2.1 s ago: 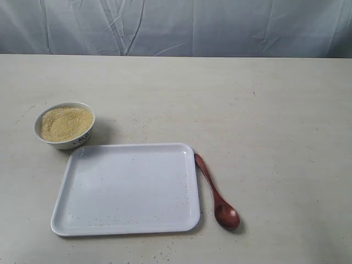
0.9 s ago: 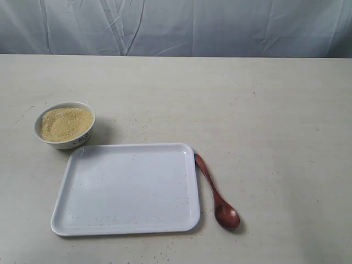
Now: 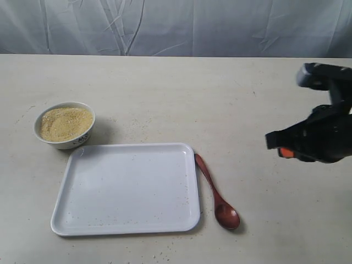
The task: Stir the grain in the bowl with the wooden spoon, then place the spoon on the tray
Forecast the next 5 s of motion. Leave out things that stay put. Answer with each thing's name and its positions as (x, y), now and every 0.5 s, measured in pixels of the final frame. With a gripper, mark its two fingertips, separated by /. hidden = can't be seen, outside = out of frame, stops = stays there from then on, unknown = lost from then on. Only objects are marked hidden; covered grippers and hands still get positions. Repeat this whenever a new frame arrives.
dark red wooden spoon: (218, 196) (218, 196) (218, 196) (203, 174) (184, 145) (156, 117) (92, 94) (64, 93) (68, 101) (77, 112) (75, 113)
robot's right gripper: (282, 149)/(282, 149) (209, 175)/(209, 175) (196, 177)/(215, 168) (197, 186)/(214, 178) (225, 160)/(230, 158) (141, 95)/(146, 97) (77, 60)/(81, 64) (68, 81)/(73, 83) (68, 89)/(73, 90) (74, 97)/(91, 104) (57, 88)/(84, 101)

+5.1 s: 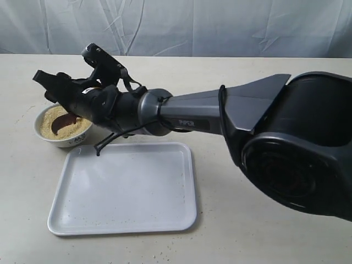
dark red wooden spoon: (74, 113) (74, 113) (74, 113) (74, 113) (74, 113) (74, 113) (74, 113) (74, 113) (74, 113) (83, 106) (75, 92)
robot's right gripper: (52, 87)/(80, 101) (77, 86)/(92, 93) (78, 98)/(78, 98) (83, 140)/(83, 140) (97, 89)/(97, 89) (106, 86)/(106, 86) (107, 80)/(112, 85) (96, 85)/(109, 97) (87, 82)/(99, 94) (97, 81)/(99, 84) (69, 51)/(72, 52)

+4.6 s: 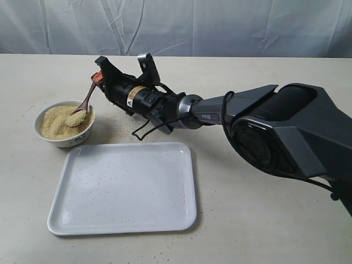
dark red wooden spoon: (85, 104) (72, 89) (59, 79) (46, 90) (32, 100) (60, 94) (66, 89) (55, 98) (43, 97) (51, 88) (53, 74)
robot's right gripper: (97, 76)/(99, 79) (61, 48)/(65, 49) (48, 53)/(52, 52) (31, 75)/(35, 72) (11, 71)/(16, 69) (44, 53)/(48, 52) (58, 61)/(62, 60) (35, 61)/(40, 60) (23, 70)/(27, 69) (43, 64)/(48, 62) (33, 38)/(37, 37)

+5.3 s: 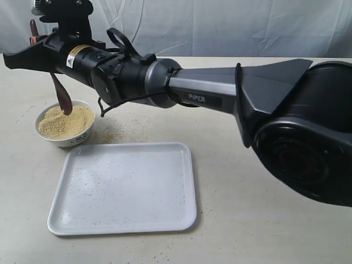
dark red wooden spoon: (54, 75) (93, 123) (132, 171) (140, 181) stops
robot's right gripper: (33, 41)/(38, 40) (63, 70)/(68, 68) (96, 176)/(98, 172) (99, 196)/(115, 172) (149, 147)/(149, 146) (266, 119)/(266, 119) (350, 110)/(351, 110) outside outside outside outside

